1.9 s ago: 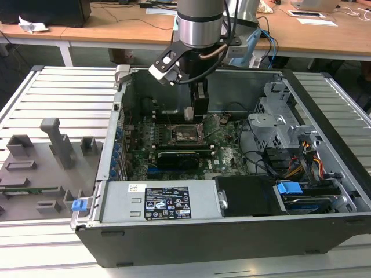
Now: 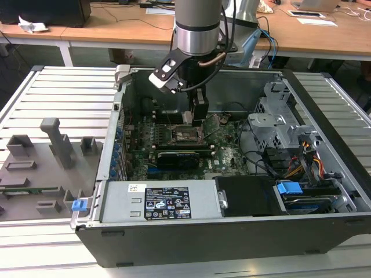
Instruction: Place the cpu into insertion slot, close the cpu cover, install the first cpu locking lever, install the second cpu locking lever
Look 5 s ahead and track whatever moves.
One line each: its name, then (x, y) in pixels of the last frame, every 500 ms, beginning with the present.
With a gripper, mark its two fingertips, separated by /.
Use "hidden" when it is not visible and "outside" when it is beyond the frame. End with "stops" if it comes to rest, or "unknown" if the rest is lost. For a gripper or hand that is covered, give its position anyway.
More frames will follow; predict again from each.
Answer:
square silver CPU: (192, 118) (192, 119) (192, 119) (191, 120) (190, 122) (189, 123) stops
gripper: (196, 127)/(193, 114) (196, 127)/(193, 115) (196, 128)/(193, 115) (195, 129)/(192, 117) (194, 131)/(191, 119) (192, 132)/(190, 120) stops

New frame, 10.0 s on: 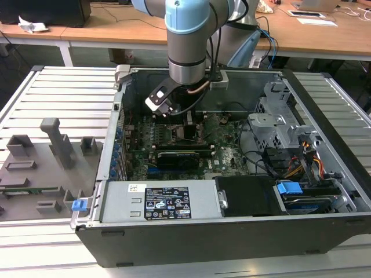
gripper: (188, 141)/(187, 129) (188, 142)/(187, 130) (188, 142)/(187, 130) (188, 143)/(187, 129) (188, 142)/(187, 128) (188, 142)/(187, 128) (188, 140)/(187, 126) (188, 138)/(187, 125) (188, 133)/(188, 130) stops

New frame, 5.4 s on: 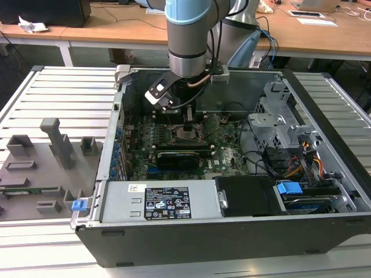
gripper: (188, 131)/(188, 131) (188, 131)/(188, 131) (188, 131)/(188, 131) (188, 130)/(188, 130) (188, 129)/(188, 129) (188, 129)/(188, 128) (188, 127)/(188, 127) (189, 125)/(189, 125) (189, 123)/(189, 123) stops

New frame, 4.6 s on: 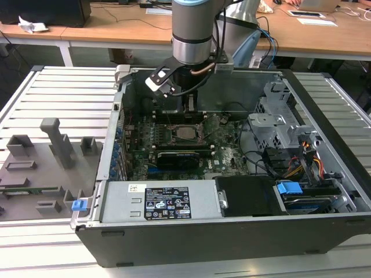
gripper: (188, 123)/(188, 123) (188, 119)/(188, 119) (188, 119)/(188, 119) (189, 121)/(189, 121) (191, 121)/(191, 121) (191, 119)/(191, 119) (194, 118)/(194, 118) (198, 118)/(198, 118) (199, 118)/(199, 118) (201, 118)/(201, 118) (204, 119)/(204, 118)

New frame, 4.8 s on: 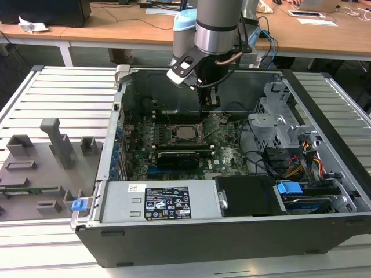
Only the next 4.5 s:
gripper: (203, 119)/(203, 118) (205, 119)/(205, 118) (207, 119)/(207, 118) (209, 119)/(209, 118) (210, 119)/(210, 119) (211, 119)/(211, 119) (212, 119)/(212, 119) (213, 119)/(213, 119) (215, 120)/(215, 119) (218, 120)/(218, 120)

